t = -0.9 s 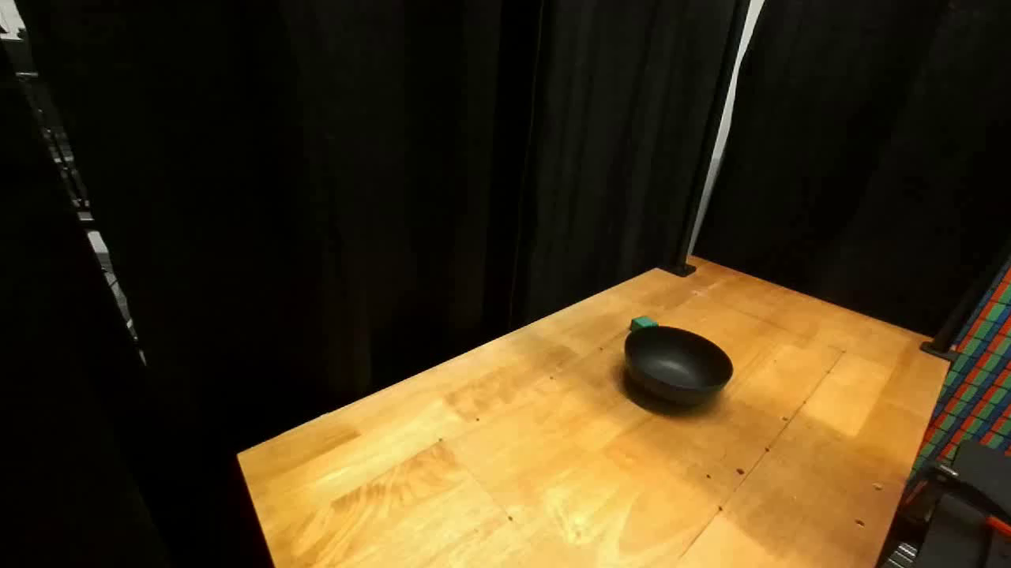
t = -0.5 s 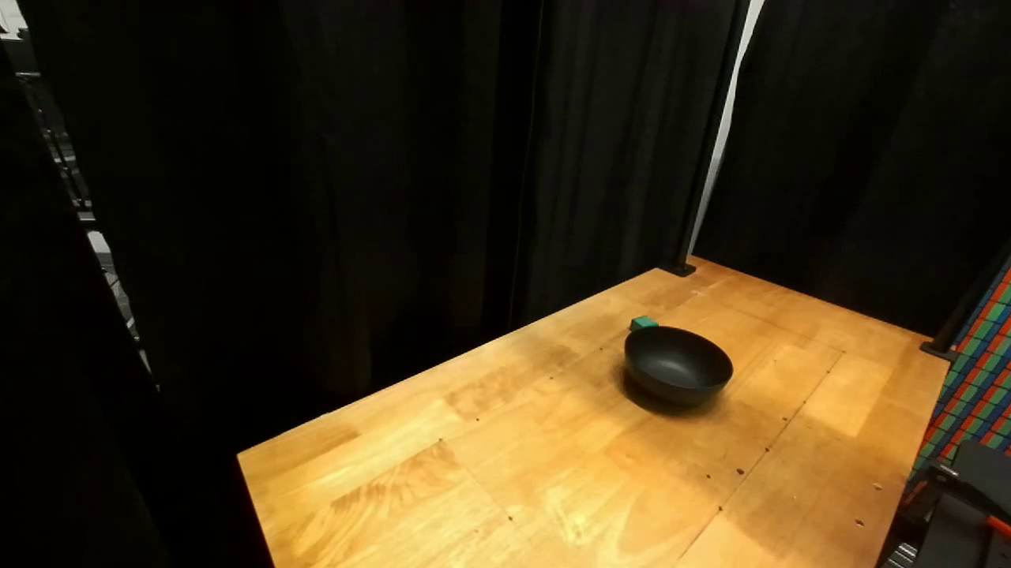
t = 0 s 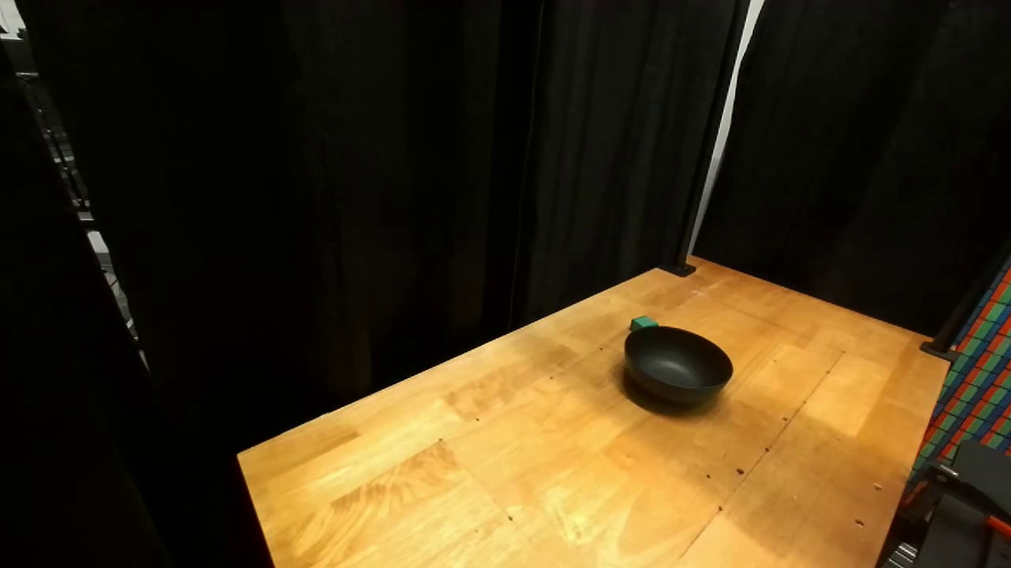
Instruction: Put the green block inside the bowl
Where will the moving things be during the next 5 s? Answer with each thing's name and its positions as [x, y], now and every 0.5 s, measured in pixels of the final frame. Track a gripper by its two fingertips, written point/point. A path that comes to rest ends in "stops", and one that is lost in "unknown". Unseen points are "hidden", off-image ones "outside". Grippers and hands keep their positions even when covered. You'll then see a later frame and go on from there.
gripper: outside [898, 251]/[846, 258] [787, 303]/[736, 301] [730, 303]/[682, 296] [698, 304]/[651, 298] [685, 325]/[639, 320] [684, 331]/[638, 326] [687, 330]/[642, 325] [672, 328]/[630, 323] [656, 329]/[628, 325] [661, 323]/[639, 321]

